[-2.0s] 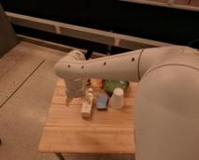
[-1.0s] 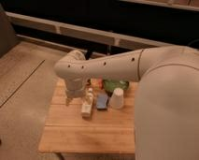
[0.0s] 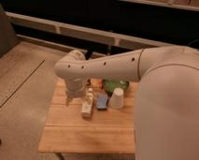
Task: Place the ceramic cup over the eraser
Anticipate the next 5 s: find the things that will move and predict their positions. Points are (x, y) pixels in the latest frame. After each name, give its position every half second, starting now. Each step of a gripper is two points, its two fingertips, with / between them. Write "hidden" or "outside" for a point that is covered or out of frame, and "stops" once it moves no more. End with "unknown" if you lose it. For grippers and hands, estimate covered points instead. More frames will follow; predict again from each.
robot's right gripper: (69, 106)/(88, 104) (74, 93)/(93, 89) (78, 75)/(96, 70) (97, 83)/(116, 80) (106, 84)/(125, 82) (113, 84)/(132, 85) (116, 84)/(133, 87) (104, 85)/(121, 89) (109, 89)/(126, 92) (111, 89)/(128, 92) (112, 90)/(128, 94)

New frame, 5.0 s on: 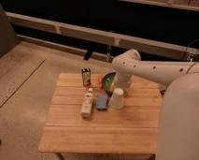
white ceramic cup: (117, 99) (117, 99) (117, 99) (113, 99) (111, 91) (110, 77) (106, 69) (99, 62) (90, 61) (86, 64) (86, 65)
robot's right gripper: (112, 90)/(128, 94) (111, 93)/(128, 96) (109, 94)/(124, 96) (111, 95)/(115, 96) (112, 88)/(114, 89) (107, 67)/(108, 67) (105, 63)/(106, 64) (100, 58)/(102, 58) (92, 57)/(93, 57) (87, 60)/(89, 60) (87, 62)/(89, 62)

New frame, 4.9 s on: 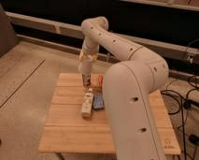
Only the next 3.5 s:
white ceramic cup: (86, 65) (86, 66) (87, 71) (88, 74) (86, 75) (84, 77) (85, 76) (86, 75)
robot's right gripper: (87, 62)/(89, 62) (87, 62)/(89, 62) (88, 67)/(89, 67) (88, 70)/(89, 70) (87, 72)/(88, 72) (83, 75)/(85, 74) (80, 76)/(89, 73) (79, 74)/(95, 68)

